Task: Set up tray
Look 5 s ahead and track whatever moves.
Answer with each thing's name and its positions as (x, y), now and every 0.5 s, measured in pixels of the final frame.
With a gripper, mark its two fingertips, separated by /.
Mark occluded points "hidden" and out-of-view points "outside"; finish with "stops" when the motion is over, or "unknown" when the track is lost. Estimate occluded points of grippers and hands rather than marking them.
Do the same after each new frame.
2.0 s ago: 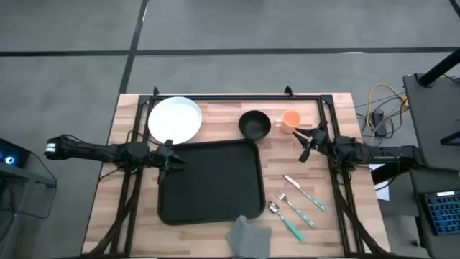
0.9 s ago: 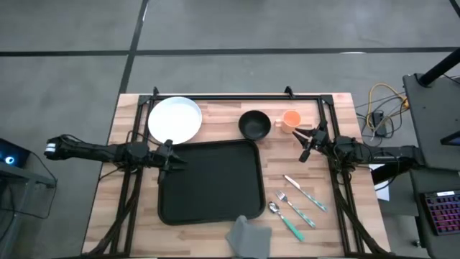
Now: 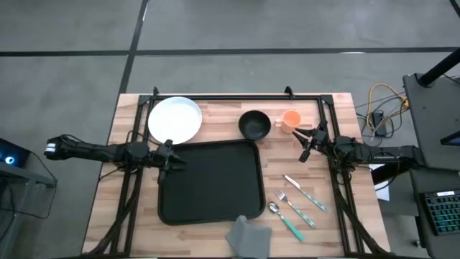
robot's right gripper: (293, 132)/(294, 130) (293, 132)/(294, 130) (293, 132)/(294, 130) (293, 132)/(294, 130) (293, 131)/(294, 129) (294, 130)/(295, 127) (301, 121)/(303, 119) (314, 117)/(315, 114) (315, 118)/(317, 115) (299, 122)/(300, 119) (299, 117)/(301, 114)

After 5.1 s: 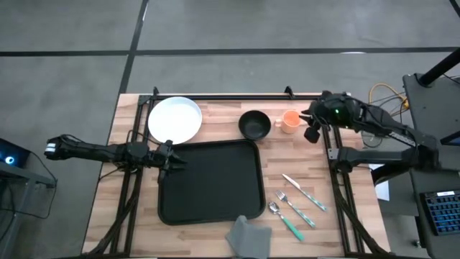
orange mug: (290, 122) (290, 122) (290, 122) (290, 122) (290, 122) (290, 122) (289, 121) (288, 120) (290, 106) (273, 116) (261, 124)
robot's left gripper: (188, 163)/(187, 167) (188, 163)/(187, 167) (188, 163)/(187, 167) (188, 163)/(187, 167) (188, 163)/(187, 167) (188, 163)/(187, 167) (188, 163)/(187, 167) (188, 163)/(187, 167) (188, 156)/(188, 160) (186, 146)/(186, 151) (195, 141)/(196, 147)
robot's right gripper: (299, 117)/(300, 114) (296, 116)/(297, 113) (290, 122)/(292, 116) (290, 130)/(292, 123) (289, 132)/(290, 125) (289, 132)/(290, 127) (288, 129)/(288, 128) (291, 123)/(291, 123) (289, 111)/(289, 111) (274, 124)/(274, 124) (257, 141)/(257, 141)

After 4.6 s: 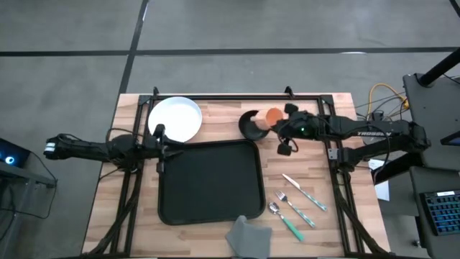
orange mug: (268, 119) (259, 126) (250, 133) (241, 140) (239, 141) (238, 141) (238, 141) (238, 141) (234, 140) (224, 137) (210, 137)
robot's left gripper: (185, 143)/(185, 148) (200, 138)/(201, 144) (214, 134)/(216, 147) (225, 133)/(227, 147) (228, 132)/(231, 144) (229, 132)/(232, 142) (231, 138)/(231, 140) (231, 139)/(231, 140) (228, 139)/(228, 140) (217, 134)/(217, 135) (202, 138)/(203, 139)
robot's right gripper: (269, 129)/(269, 129) (254, 143)/(254, 143) (248, 147)/(248, 147) (245, 150)/(245, 150) (243, 150)/(243, 150) (241, 152)/(241, 152) (241, 152)/(241, 152) (241, 153)/(241, 152) (241, 151)/(240, 146) (247, 146)/(248, 140) (249, 140)/(249, 136)

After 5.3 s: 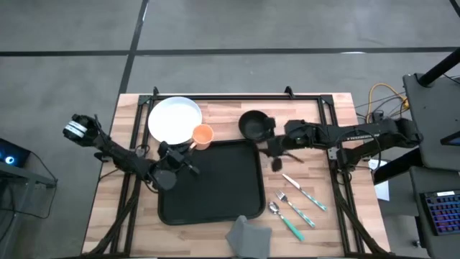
orange mug: (202, 137) (197, 141) (204, 157) (206, 160) (210, 162) stops
robot's left gripper: (194, 142)/(195, 143) (189, 148)/(190, 149) (196, 163)/(197, 164) (199, 168)/(200, 169) (200, 171)/(202, 174) (200, 170)/(203, 175) (197, 166)/(201, 174) (177, 137)/(183, 146) (163, 123)/(169, 131) stops
robot's right gripper: (251, 149)/(250, 146) (263, 155)/(262, 150) (265, 150)/(264, 147) (263, 150)/(263, 146) (261, 150)/(260, 147) (260, 150)/(260, 147) (260, 150)/(260, 147) (248, 150)/(248, 147) (231, 156)/(231, 154) (229, 159)/(229, 156) (224, 160)/(224, 158)

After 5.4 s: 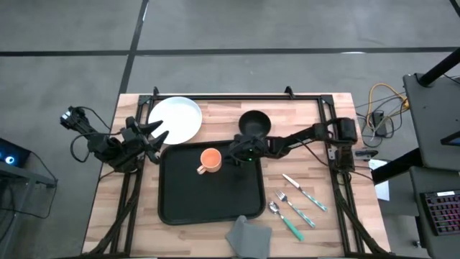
orange mug: (210, 160) (200, 160) (190, 160) (189, 160) (189, 160) (188, 160) (177, 157) stops
robot's right gripper: (222, 162)/(222, 159) (210, 166)/(210, 163) (201, 162)/(201, 159) (206, 168)/(206, 166) (202, 166)/(202, 164) (199, 166)/(199, 163) (188, 168)/(188, 166) (187, 170)/(187, 168) (190, 172)/(190, 170) (194, 170)/(193, 167) (199, 163)/(198, 161)

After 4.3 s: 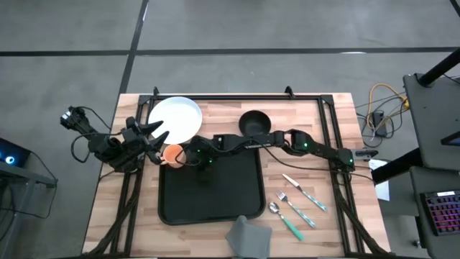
robot's left gripper: (163, 122)/(169, 130) (163, 122)/(169, 130) (164, 123)/(169, 131) (162, 121)/(168, 130) (162, 121)/(168, 129) (162, 121)/(168, 129) (163, 119)/(169, 127) (166, 114)/(174, 121) (169, 108)/(176, 113) (178, 108)/(184, 113) (192, 109)/(198, 114)
robot's right gripper: (192, 171)/(192, 168) (198, 168)/(197, 166) (199, 155)/(199, 152) (197, 134)/(196, 132) (200, 131)/(200, 128) (207, 138)/(206, 135) (226, 151)/(226, 148) (244, 161)/(242, 158) (247, 162)/(246, 159) (254, 163)/(253, 160) (255, 164)/(254, 161)

